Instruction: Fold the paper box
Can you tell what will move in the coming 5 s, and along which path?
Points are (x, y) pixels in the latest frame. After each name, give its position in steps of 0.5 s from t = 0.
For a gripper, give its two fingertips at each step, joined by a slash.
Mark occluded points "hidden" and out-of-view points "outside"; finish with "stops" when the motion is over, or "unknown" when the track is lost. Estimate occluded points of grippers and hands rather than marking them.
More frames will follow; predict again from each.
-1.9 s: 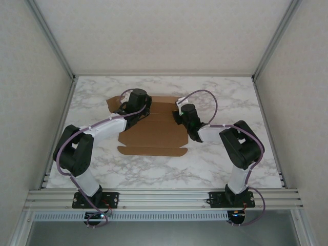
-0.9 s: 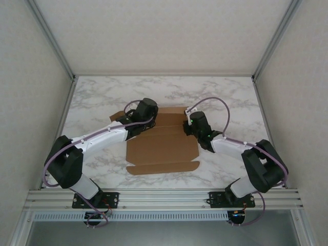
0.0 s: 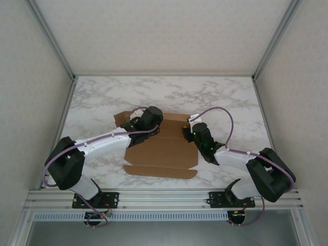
brown cardboard box: (159, 144) (159, 144) (160, 143) (161, 143) (161, 142) (161, 143) (161, 143) (161, 143) (163, 141) (166, 139) (169, 137)
robot's left gripper: (158, 115)/(158, 115) (158, 115)/(158, 115) (157, 115)/(157, 114) (158, 113)/(158, 113) (156, 119)/(158, 113) (151, 124)/(159, 112) (135, 124)/(145, 114) (116, 122)/(126, 114) (114, 124)/(124, 116) (108, 126)/(119, 117) (121, 113)/(132, 106)
robot's right gripper: (186, 126)/(194, 124) (190, 127)/(195, 126) (192, 123)/(193, 123) (185, 123)/(200, 122) (182, 126)/(193, 123) (183, 118)/(191, 123) (170, 117)/(175, 126) (153, 115)/(157, 122) (147, 117)/(150, 120) (150, 118)/(152, 119) (153, 115)/(154, 117)

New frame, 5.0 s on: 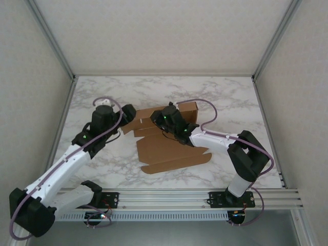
robot's left gripper: (120, 114)/(131, 107) (133, 115)/(144, 108) (139, 115)/(145, 109) (141, 115)/(143, 112) (141, 114)/(142, 112) (144, 109)/(145, 108) (138, 110)/(145, 105) (129, 111)/(137, 108) (126, 114)/(134, 112) (135, 121)/(143, 117) (140, 120)/(148, 116)
robot's right gripper: (153, 115)/(154, 117) (153, 115)/(154, 117) (153, 115)/(154, 116) (152, 114)/(153, 116) (165, 110)/(170, 118) (179, 108)/(184, 115) (185, 104)/(190, 112) (185, 106)/(188, 111) (187, 105)/(188, 106) stops

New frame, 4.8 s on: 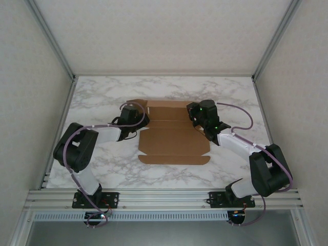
robot's left gripper: (138, 122)/(146, 118) (140, 121)/(149, 117) (138, 122)/(147, 118) (139, 123)/(148, 120) (144, 122)/(153, 119) (154, 121)/(163, 120) (154, 122)/(163, 121) (151, 123)/(160, 123) (113, 95)/(123, 91) (120, 105)/(128, 103) (132, 114)/(141, 113)

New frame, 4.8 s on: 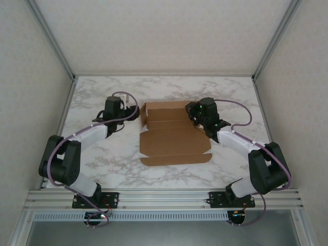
brown cardboard box: (175, 133) (175, 133) (174, 132) (172, 132) (171, 131) (170, 131) (169, 132) (167, 132) (169, 131) stops
robot's left gripper: (129, 110)/(137, 109) (131, 117)/(140, 115) (136, 119)/(145, 119) (138, 113)/(148, 116) (140, 112)/(147, 114) (142, 109)/(143, 110) (144, 107)/(145, 108) (143, 113)/(147, 114) (145, 110)/(149, 111) (146, 111)/(146, 111) (140, 117)/(149, 118)
robot's right gripper: (187, 106)/(187, 107) (186, 106)/(187, 107) (184, 106)/(185, 107) (181, 106)/(181, 107) (180, 105)/(181, 106) (181, 108)/(181, 110) (181, 111)/(181, 112) (183, 110)/(184, 112) (182, 110)/(183, 112) (180, 112)/(181, 114) (188, 115)/(189, 117)

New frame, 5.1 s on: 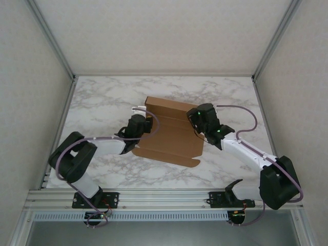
brown cardboard box: (170, 131) (170, 131) (170, 131) (171, 131) (173, 130) (175, 130) (178, 130) (179, 125) (178, 116) (182, 107) (173, 109)
robot's left gripper: (140, 116)/(149, 117) (134, 93)/(144, 93) (142, 97)/(149, 97) (144, 96)/(150, 96) (146, 97)/(151, 97) (148, 100)/(153, 98) (142, 99)/(150, 97) (136, 96)/(144, 95) (133, 95)/(142, 94) (121, 76)/(130, 74) (124, 77)/(132, 75)
robot's right gripper: (189, 113)/(191, 116) (188, 107)/(196, 114) (201, 101)/(212, 109) (199, 110)/(207, 115) (201, 108)/(209, 113) (195, 106)/(204, 114) (199, 103)/(210, 108) (180, 109)/(189, 101) (180, 103)/(186, 95) (196, 94)/(204, 94) (171, 125)/(183, 130)

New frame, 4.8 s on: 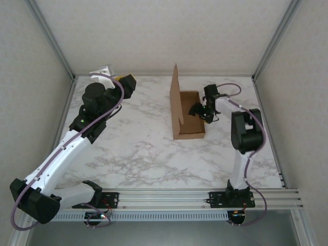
brown cardboard box: (186, 109) (153, 111) (153, 111) (165, 108) (169, 108) (169, 108) (169, 108) (169, 108) (169, 108) (168, 106) (166, 106)
robot's left gripper: (123, 76)/(132, 74) (123, 81)/(132, 79) (109, 86)/(119, 82) (109, 88)/(122, 84) (119, 92)/(132, 93) (104, 64)/(120, 62) (105, 84)/(123, 86) (121, 96)/(134, 103) (130, 89)/(140, 96) (137, 92)/(140, 94) (139, 91)/(139, 92)
robot's right gripper: (191, 116)/(201, 121) (185, 112)/(197, 116) (180, 115)/(188, 115) (194, 123)/(198, 124) (200, 99)/(217, 99) (198, 76)/(216, 73) (200, 85)/(215, 77) (200, 94)/(213, 86) (197, 88)/(207, 80) (192, 90)/(198, 85) (191, 91)/(192, 90)

